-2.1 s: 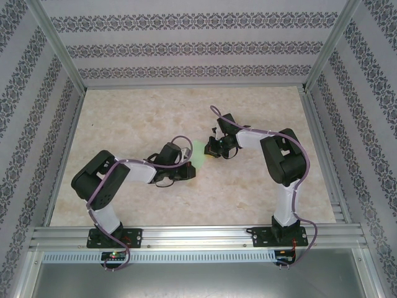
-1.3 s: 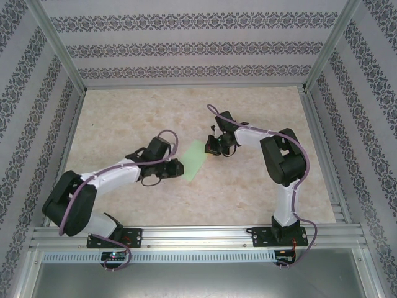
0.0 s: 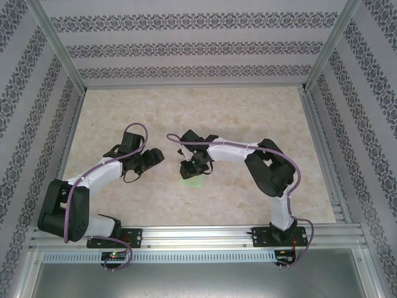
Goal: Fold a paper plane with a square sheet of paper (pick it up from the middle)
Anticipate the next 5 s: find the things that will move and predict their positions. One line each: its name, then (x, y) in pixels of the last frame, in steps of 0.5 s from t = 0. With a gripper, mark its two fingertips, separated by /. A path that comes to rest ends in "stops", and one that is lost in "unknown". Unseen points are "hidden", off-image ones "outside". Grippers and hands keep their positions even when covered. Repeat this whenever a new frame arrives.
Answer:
robot's left gripper: (149, 167)/(161, 159) (162, 173)/(175, 166) (173, 181)/(186, 176) (179, 182)/(193, 177) (181, 183)/(194, 178) (185, 173)/(197, 169) (186, 177)/(195, 173) (189, 174)/(196, 171) (193, 171)/(200, 168) (193, 171)/(196, 169) (193, 171)/(196, 169)
robot's right gripper: (185, 177)/(189, 176) (194, 160)/(202, 160) (195, 161)/(202, 162) (196, 160)/(203, 162) (196, 160)/(202, 162) (196, 160)/(202, 162) (196, 160)/(202, 162) (196, 160)/(202, 162) (196, 159)/(202, 162) (199, 161)/(204, 163) (201, 169)/(204, 170)

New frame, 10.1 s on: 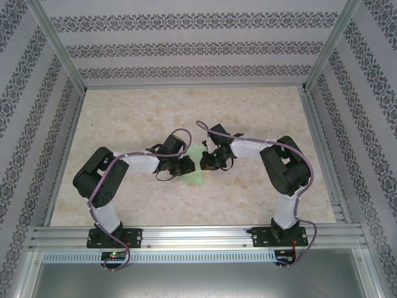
robot's left gripper: (191, 171)/(193, 170) (187, 167)/(190, 166) (183, 164)/(186, 162) (188, 162)/(190, 162) (191, 168)/(191, 168) stops
robot's right gripper: (202, 169)/(203, 169) (203, 170)/(203, 170) (203, 170)/(203, 170) (203, 170)/(203, 170) (202, 170)/(202, 170) (197, 174)/(198, 174) (195, 181)/(195, 181) (196, 183)/(196, 183) (196, 185)/(197, 185) (194, 179)/(195, 179) (192, 178)/(193, 178)

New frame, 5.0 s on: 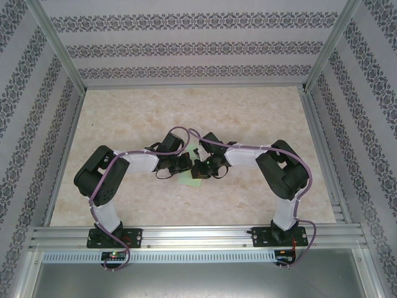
robot's left gripper: (191, 168)/(191, 168) (191, 168)/(191, 168) (191, 168)/(191, 168) (191, 168)/(191, 168) (191, 168)/(191, 168) (191, 168)/(191, 168) (194, 173)/(194, 173) (193, 175)/(194, 174) (189, 169)/(189, 169) (178, 157)/(179, 157) (169, 154)/(176, 151)
robot's right gripper: (192, 178)/(193, 178) (194, 181)/(195, 181) (201, 188)/(202, 188) (195, 180)/(195, 180) (198, 184)/(199, 184) (196, 181)/(197, 181) (197, 182)/(197, 182) (197, 183)/(197, 183) (198, 183)/(198, 183) (197, 182)/(197, 182) (199, 159)/(206, 161)

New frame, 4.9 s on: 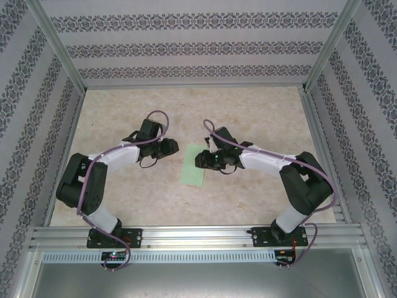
light green folded paper: (194, 165) (194, 165) (194, 165) (194, 165) (195, 164) (195, 163) (195, 163) (192, 146) (175, 126) (172, 135) (177, 141)
robot's left gripper: (170, 152)/(177, 149) (172, 165)/(180, 161) (178, 167)/(185, 162) (181, 167)/(189, 162) (187, 168)/(194, 164) (190, 168)/(197, 164) (193, 167)/(196, 165) (193, 152)/(193, 152) (178, 133)/(179, 133) (179, 145)/(180, 145) (183, 151)/(188, 155)
robot's right gripper: (196, 165)/(203, 166) (201, 163)/(208, 164) (197, 165)/(202, 167) (200, 167)/(201, 167) (201, 164)/(202, 164) (203, 163)/(204, 164) (201, 156)/(210, 160) (225, 139)/(241, 146) (239, 142)/(257, 152) (252, 142)/(270, 154) (257, 144)/(275, 157)

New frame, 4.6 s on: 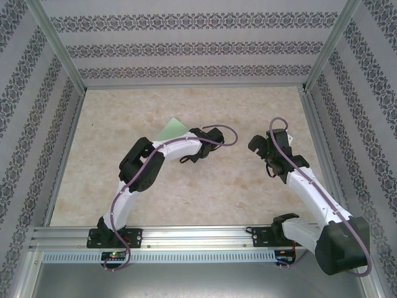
light green folded paper: (172, 138) (178, 142) (183, 146) (186, 149) (187, 150) (192, 157) (195, 160) stops
robot's left gripper: (181, 149)/(181, 149) (184, 151)/(191, 156) (179, 140)/(198, 143) (146, 156)/(163, 148) (144, 156)/(161, 147) (148, 155)/(163, 147) (177, 155)/(181, 153) (191, 159)/(193, 158) (187, 161)/(189, 161) stops
robot's right gripper: (255, 143)/(273, 156) (256, 144)/(274, 157) (241, 143)/(256, 152) (183, 140)/(191, 142) (171, 149)/(178, 150) (180, 166)/(186, 164) (197, 157)/(207, 159) (203, 160)/(213, 165) (199, 167)/(209, 172) (196, 172)/(205, 177) (197, 173)/(206, 178)

